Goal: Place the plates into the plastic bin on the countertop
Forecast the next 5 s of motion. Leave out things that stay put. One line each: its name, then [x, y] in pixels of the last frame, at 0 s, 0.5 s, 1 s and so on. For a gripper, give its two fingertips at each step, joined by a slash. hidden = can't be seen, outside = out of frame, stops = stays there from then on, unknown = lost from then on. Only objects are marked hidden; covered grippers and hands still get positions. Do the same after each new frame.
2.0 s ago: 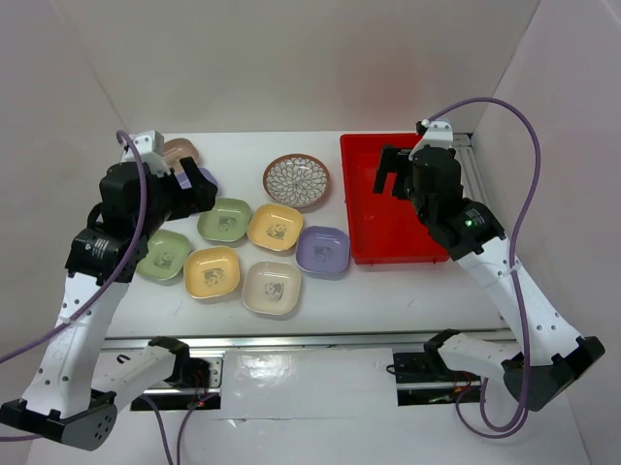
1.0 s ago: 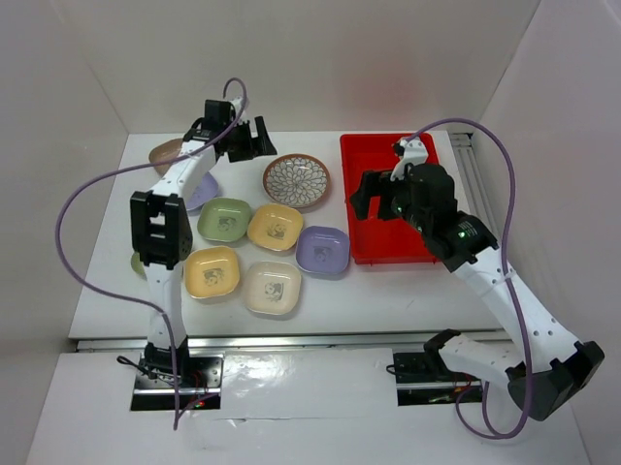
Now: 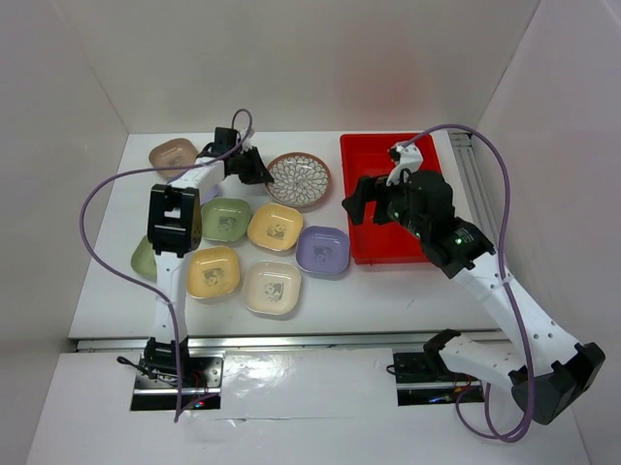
round flower-patterned plate: [297, 179] [276, 156] [287, 135] [309, 183] [321, 182] [354, 185] [390, 193] stops
robot's left gripper: [270, 181]/[272, 180] [248, 160]/[250, 159] [258, 133]/[260, 133] [278, 170]/[280, 170] [281, 164]/[299, 162] [258, 161]/[282, 161] [248, 200]/[273, 200] [236, 202]/[263, 205] [229, 204]/[258, 205] [192, 217]/[225, 209] [184, 221]/[218, 212]
robot's right gripper: [344, 201]/[376, 194] [331, 212]/[361, 206] [318, 176]/[347, 169] [334, 171]/[358, 170] [343, 172]/[344, 172] [410, 175]/[412, 176] [410, 199]/[411, 200] [397, 175]/[419, 190] [366, 169]/[396, 177] [282, 196]/[301, 183] [278, 208]/[288, 200]

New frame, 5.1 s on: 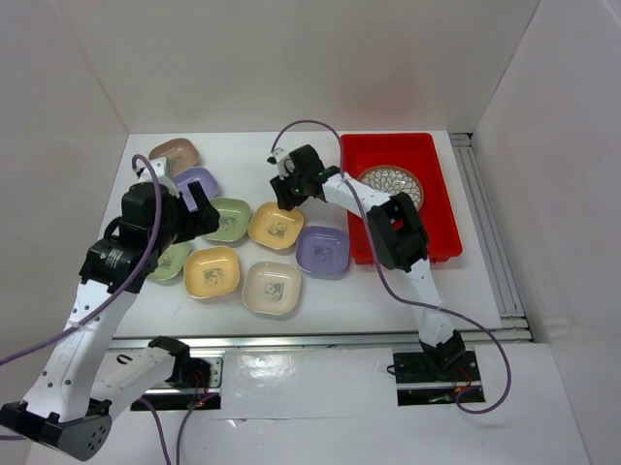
yellow square plate: [276, 226] [280, 215] [286, 196] [364, 150] [388, 188] stops
purple square plate: [323, 250] [323, 250] [323, 250] [323, 250] [323, 250] [323, 250] [323, 250] [323, 248] [314, 227] [339, 197] [387, 163]
robot's left gripper: [183, 221]/[217, 212] [183, 222]/[217, 214] [186, 229]/[219, 221] [187, 232]/[219, 223] [193, 233]/[224, 225] [204, 233]/[234, 227] [204, 233]/[233, 225] [198, 233]/[228, 225] stops
robot's right gripper: [279, 207]/[288, 201] [292, 197]/[295, 195] [303, 180]/[303, 180] [392, 142]/[392, 142] [392, 178]/[416, 185] [366, 169]/[396, 172] [299, 207]/[328, 205] [294, 239]/[312, 239] [287, 220]/[289, 220] [292, 177]/[292, 177] [370, 138]/[370, 138]

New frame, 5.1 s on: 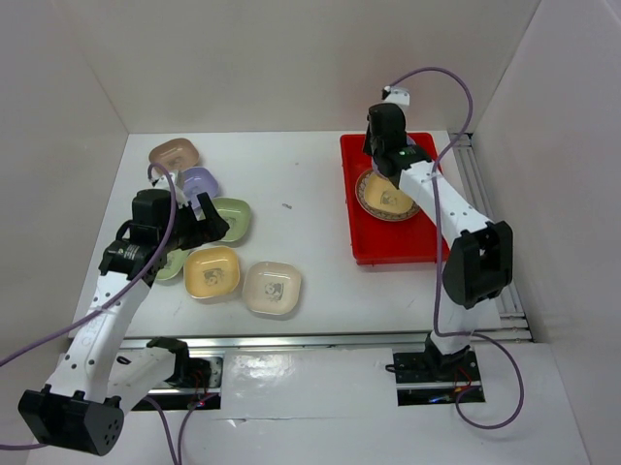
purple square plate: [395, 158] [392, 178] [388, 188] [389, 189] [389, 189] [389, 189] [389, 189] [389, 189] hidden hidden hidden
cream square plate: [272, 288] [272, 288] [272, 288] [274, 287] [284, 283] [286, 255] [365, 158] [391, 177] [389, 187] stops
robot's left gripper: [197, 233]/[227, 225] [197, 232]/[227, 225] [197, 232]/[227, 225] [169, 242]/[201, 227] [165, 243]/[197, 227] [171, 240]/[202, 225] [174, 239]/[205, 225] [176, 238]/[207, 224] [170, 239]/[200, 223] [150, 248]/[179, 226] [151, 247]/[180, 226]
robot's right gripper: [374, 141]/[374, 141] [378, 167]/[378, 167] [352, 159]/[382, 162] [287, 256]/[316, 245] [303, 280]/[315, 277] [302, 235]/[302, 235] [398, 153]/[398, 153] [417, 172]/[421, 173] [355, 164]/[385, 162] [243, 200]/[268, 190] [246, 209]/[266, 203]

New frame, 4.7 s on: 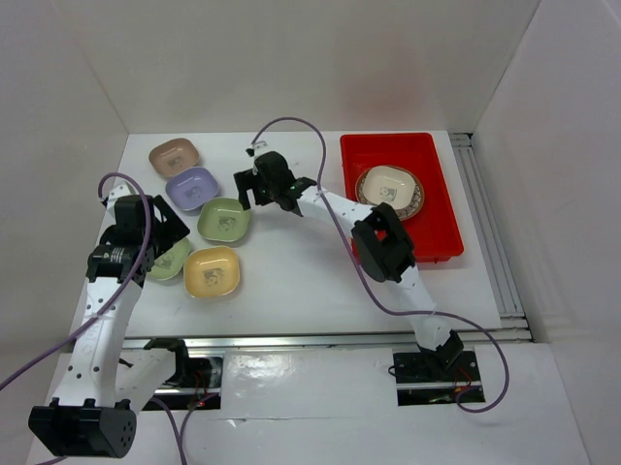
green square plate: [224, 220] [237, 212] [290, 174] [360, 159] [388, 182] [389, 185] [389, 186] [389, 186] [389, 186] [389, 186] hidden
yellow square plate: [212, 272] [212, 272] [212, 272] [212, 272] [212, 272] [212, 272] [217, 267] [238, 247] [260, 226] [383, 161] [389, 184]
robot's left gripper: [151, 247]/[180, 226] [151, 247]/[180, 226] [153, 246]/[182, 226] [155, 244]/[184, 224] [157, 242]/[187, 223] [145, 248]/[173, 225] [120, 259]/[145, 230] [121, 258]/[147, 230] [127, 253]/[153, 226] [149, 240]/[176, 218] [163, 234]/[190, 215]
robot's right gripper: [240, 201]/[265, 192] [254, 212]/[261, 210] [281, 200]/[281, 200] [400, 138]/[400, 138] [400, 168]/[421, 171] [327, 169]/[356, 164] [233, 266]/[258, 249] [243, 260]/[245, 259] [283, 215]/[283, 215] [410, 165]/[410, 165] [396, 170]/[423, 182]

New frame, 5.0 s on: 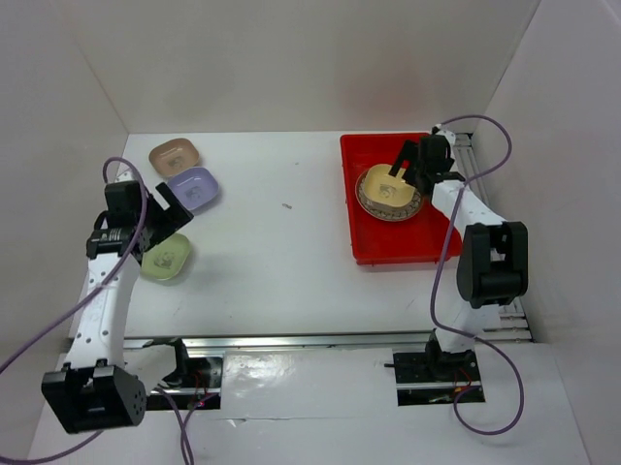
purple square plate: [192, 189] [192, 189] [194, 190] [237, 193] [267, 190] [317, 174] [366, 171] [390, 184] stops
brown square plate: [175, 158] [175, 158] [175, 158] [175, 158] [175, 158] [175, 158] [175, 158] [175, 158] [175, 158] [186, 152] [229, 128]
robot's left gripper: [164, 233]/[190, 214] [171, 211]/[192, 193] [180, 215]/[187, 210] [220, 208]/[220, 208] [254, 203]/[254, 203] [251, 187]/[279, 175] [193, 163]/[217, 146] [160, 173]/[181, 154] [153, 177]/[170, 160] [164, 179]/[167, 176] [195, 162]/[195, 162]
robot's right gripper: [395, 169]/[423, 181] [317, 176]/[349, 174] [313, 177]/[345, 174] [296, 168]/[326, 164] [288, 194]/[312, 191] [319, 180]/[319, 180] [411, 167]/[411, 167] [390, 166]/[417, 177] [362, 162]/[391, 168] [352, 162]/[384, 166] [307, 167]/[336, 164]

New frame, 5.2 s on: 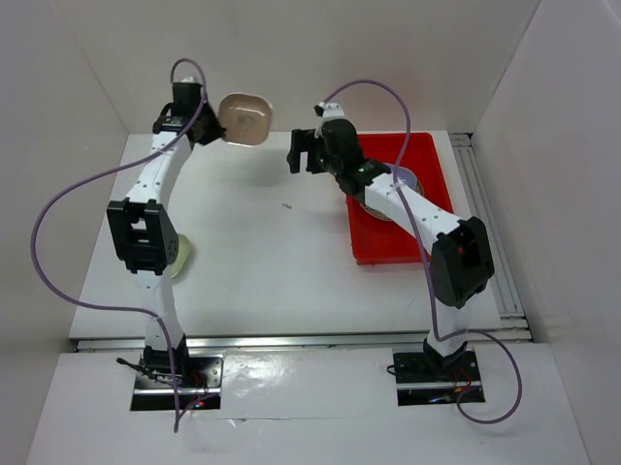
brown square plate: [244, 119] [279, 135] [323, 148] [381, 167] [391, 183] stops
green square plate: [161, 255] [161, 255] [161, 255] [161, 255] [161, 255] [161, 255] [174, 246] [209, 226] [259, 216] [268, 219] [268, 218]
robot's left gripper: [223, 134]/[223, 134] [261, 151]/[261, 151] [252, 159]/[278, 150] [170, 190]/[200, 173] [156, 234]/[185, 218] [171, 250]/[196, 239] [187, 252]/[187, 252] [229, 205]/[229, 205] [286, 204]/[286, 204] [290, 199]/[290, 199] [282, 203]/[306, 194]
robot's right gripper: [289, 157]/[319, 153] [293, 140]/[321, 139] [315, 145]/[315, 145] [414, 160]/[414, 160] [403, 166]/[432, 175] [364, 159]/[395, 161] [332, 177]/[364, 171] [279, 273]/[302, 252] [265, 245]/[291, 225] [290, 218]/[293, 217] [293, 216]/[297, 215]

